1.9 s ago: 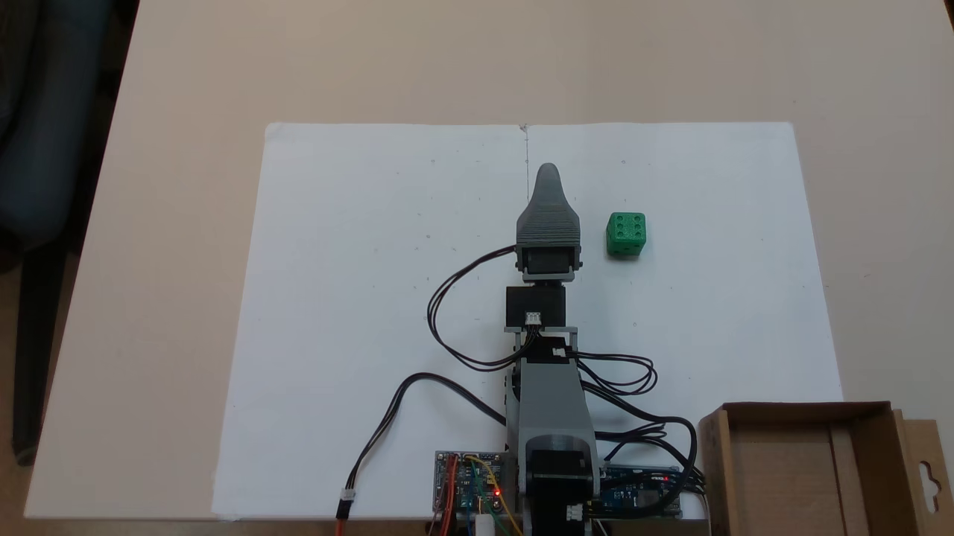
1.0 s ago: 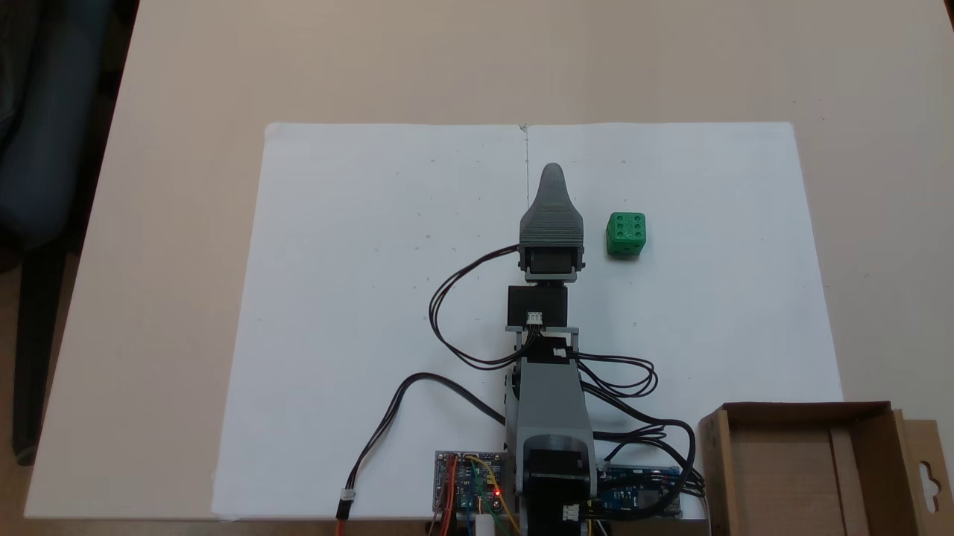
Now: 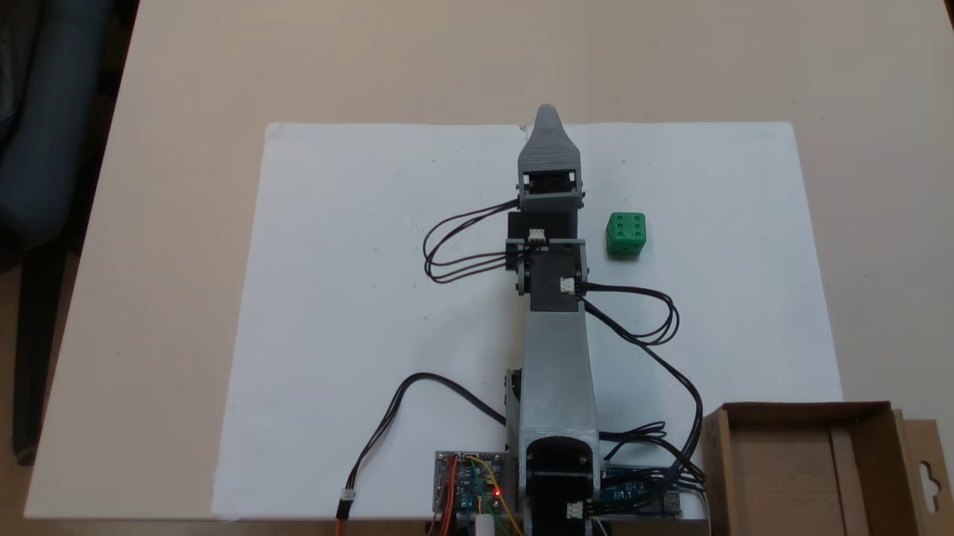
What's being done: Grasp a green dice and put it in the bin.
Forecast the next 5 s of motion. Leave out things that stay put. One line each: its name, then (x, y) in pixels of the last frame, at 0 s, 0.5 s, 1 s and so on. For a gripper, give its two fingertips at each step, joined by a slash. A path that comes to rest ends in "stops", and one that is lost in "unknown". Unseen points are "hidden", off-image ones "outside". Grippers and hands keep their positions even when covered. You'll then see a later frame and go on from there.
gripper: (542, 75)/(540, 117) (545, 64)/(544, 125) (551, 137)/(550, 200) (578, 119)/(579, 184) (610, 123)/(611, 186) (645, 137)/(644, 198) (644, 141)/(643, 200) (645, 141)/(644, 198) (639, 150)/(638, 206) stops

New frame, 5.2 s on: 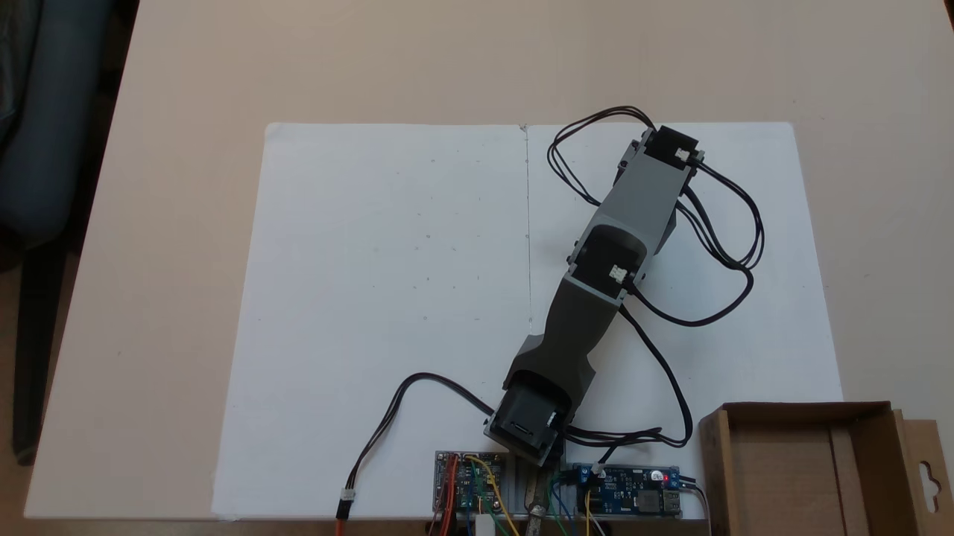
gripper: (643, 153)/(642, 204) (639, 162)/(638, 210) (639, 166)/(638, 211) (638, 182)/(637, 212) (639, 185)/(638, 209) (644, 121)/(643, 148) (835, 238)/(813, 261) (913, 437)/(876, 444) (923, 457)/(885, 462) (952, 446)/(879, 454) outside/(900, 222)

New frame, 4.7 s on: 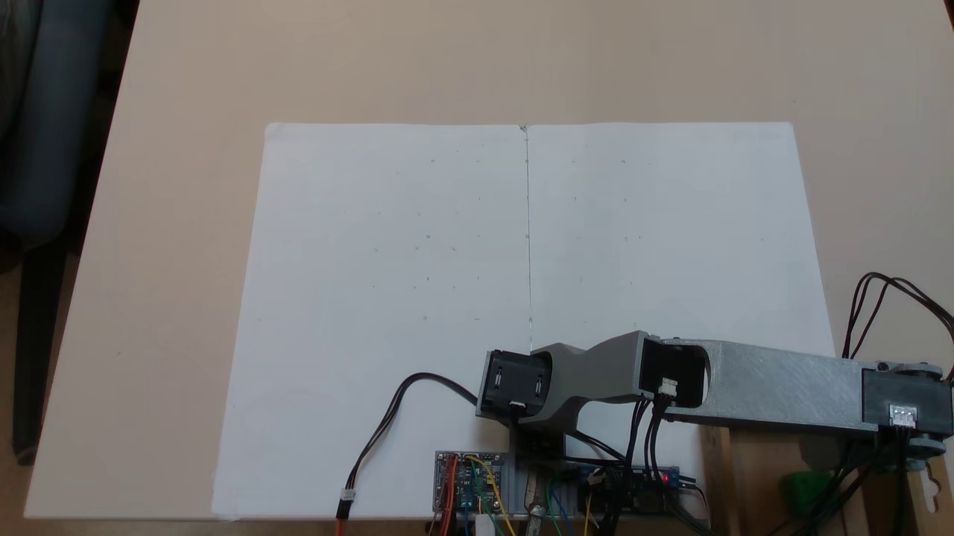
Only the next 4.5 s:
gripper: outside/(888, 448) (884, 40)/(828, 96) outside (579, 6)/(568, 66) (559, 99)/(551, 145) (549, 167)/(543, 204) (551, 172)/(545, 194) (569, 184)/(564, 181) (555, 207)/(548, 186) (555, 207)/(548, 186)

